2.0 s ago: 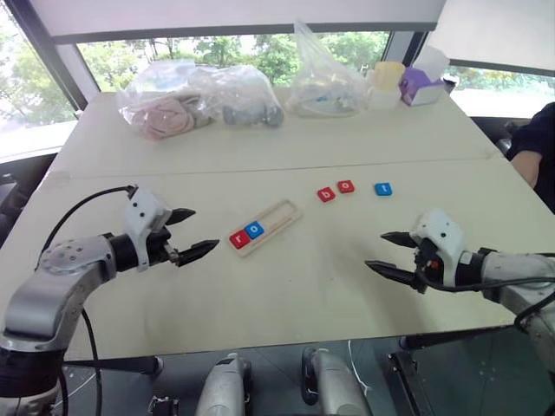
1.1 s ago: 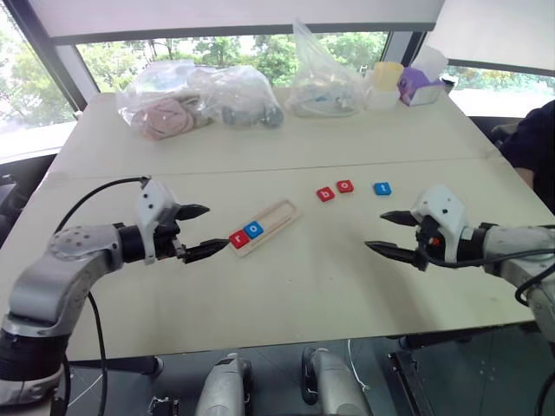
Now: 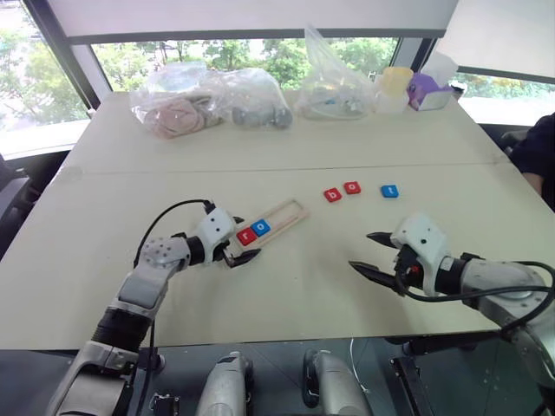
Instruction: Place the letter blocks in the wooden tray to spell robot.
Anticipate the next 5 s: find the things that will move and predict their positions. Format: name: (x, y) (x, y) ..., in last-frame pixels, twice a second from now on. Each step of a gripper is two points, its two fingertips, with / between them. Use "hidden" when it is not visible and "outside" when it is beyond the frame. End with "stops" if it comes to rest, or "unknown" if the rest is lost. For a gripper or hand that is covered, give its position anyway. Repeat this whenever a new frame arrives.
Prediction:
wooden tray: (271, 225) (272, 227) (284, 248) (300, 273) (300, 274) (300, 273) (297, 273) stops
red letter r block: (246, 236) (246, 237) (253, 252) (265, 272) (266, 273) (267, 275) (266, 276) (261, 276) stops
blue letter o block: (260, 227) (261, 229) (271, 248) (285, 270) (286, 271) (286, 271) (284, 270) stops
red letter b block: (332, 195) (332, 195) (332, 195) (332, 195) (332, 195) (332, 195) (330, 194) (324, 192) (324, 192) (322, 192) (356, 200)
left gripper: (245, 220)/(262, 250) (250, 227)/(262, 249) (258, 244)/(267, 270) (274, 263)/(275, 292) (275, 262)/(277, 294) (274, 260)/(278, 298) (273, 237)/(279, 281) (242, 207)/(256, 250) (233, 205)/(248, 249) (232, 203)/(248, 245) (242, 208)/(258, 250)
right gripper: (365, 236)/(348, 262) (367, 233)/(349, 259) (368, 231)/(349, 258) (369, 232)/(351, 259) (367, 231)/(350, 258) (365, 231)/(347, 258) (359, 231)/(343, 258) (336, 190)/(317, 199) (323, 185)/(315, 201) (319, 185)/(312, 196) (356, 194)/(345, 202)

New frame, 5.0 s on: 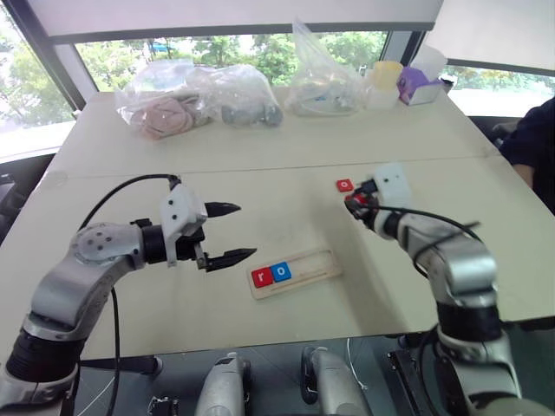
red letter b block: (356, 200) (365, 233) (372, 259) (372, 259) (373, 259) (372, 259) (360, 248) (309, 257) (302, 265) stops
left gripper: (242, 208)/(258, 250) (245, 209)/(259, 251) (247, 211)/(261, 252) (246, 210)/(260, 251) (246, 209)/(260, 251) (245, 209)/(259, 250) (245, 208)/(258, 250) (245, 217)/(258, 259) (237, 233)/(247, 278) (237, 233)/(247, 278) (240, 229)/(250, 275)
right gripper: (356, 194)/(345, 202) (363, 224)/(348, 234) (369, 248)/(349, 258) (371, 245)/(360, 266) (374, 241)/(370, 274) (370, 237)/(369, 273) (358, 238)/(358, 257) (305, 247)/(309, 268) (299, 254)/(305, 274) (297, 255)/(302, 275) (295, 254)/(300, 274)

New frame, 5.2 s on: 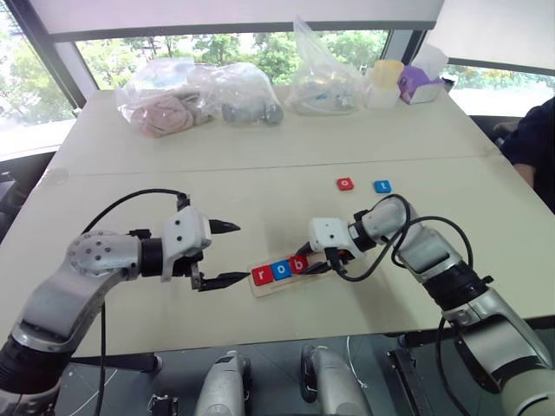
red letter o block: (345, 184) (345, 184) (344, 183) (343, 183) (344, 184) (348, 189) (377, 243) (371, 252) stops
left gripper: (241, 228)/(251, 273) (242, 226)/(252, 271) (243, 224)/(254, 269) (247, 224)/(257, 268) (250, 224)/(259, 268) (249, 224)/(259, 269) (252, 227)/(261, 271) (254, 227)/(263, 271) (255, 224)/(264, 268) stops
right gripper: (295, 254)/(299, 273) (293, 248)/(300, 274) (311, 212)/(312, 237) (342, 172)/(327, 184) (344, 176)/(332, 186) (348, 184)/(338, 192) (374, 237)/(365, 244) (370, 243)/(359, 250) (367, 241)/(356, 262) (362, 241)/(362, 280) (363, 238)/(365, 275)

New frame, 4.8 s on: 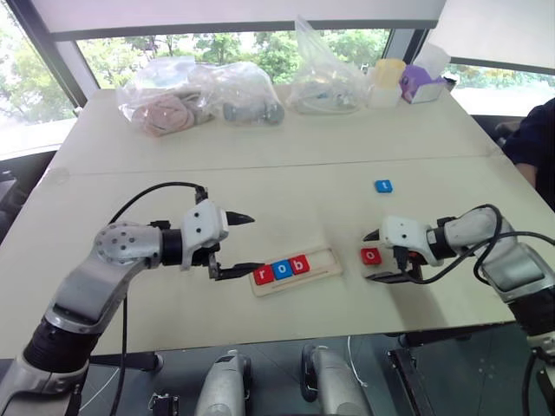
red letter o block: (370, 256) (369, 256) (359, 252) (334, 257) (315, 261) (315, 258) (318, 263) stops
right gripper: (362, 240)/(364, 277) (364, 236)/(365, 271) (358, 243)/(359, 263) (332, 247)/(335, 268) (312, 251)/(316, 272) (311, 249)/(316, 269) (309, 241)/(317, 277) (317, 217)/(323, 254) (370, 189)/(351, 198) (381, 177)/(368, 191) (377, 186)/(367, 195)

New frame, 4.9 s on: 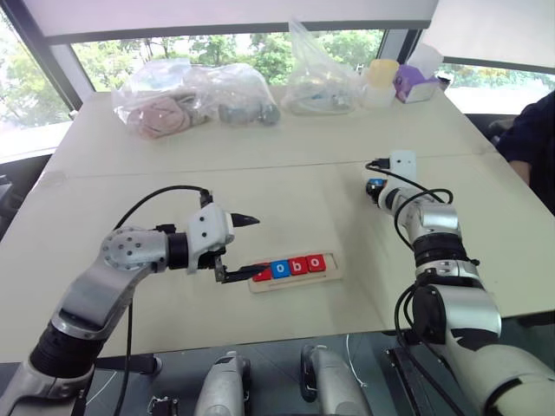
blue letter t block: (377, 184) (374, 221) (371, 253) (370, 258) (370, 258) (370, 258) (369, 253) (360, 254) (349, 257) (340, 260) (336, 262)
right gripper: (378, 179)/(368, 187) (375, 215)/(365, 224) (372, 246)/(362, 256) (381, 239)/(358, 264) (370, 242)/(362, 278) (370, 241)/(368, 275) (372, 242)/(368, 263) (363, 245)/(360, 263) (352, 247)/(351, 266) (341, 250)/(343, 269) (336, 251)/(338, 271)

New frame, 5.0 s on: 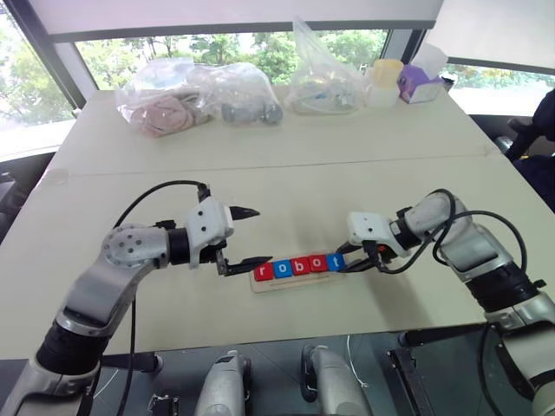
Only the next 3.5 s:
right gripper: (336, 251)/(338, 271) (331, 251)/(333, 271) (328, 250)/(332, 271) (324, 226)/(325, 254) (326, 205)/(324, 238) (340, 201)/(334, 234) (354, 197)/(344, 230) (366, 215)/(356, 250)

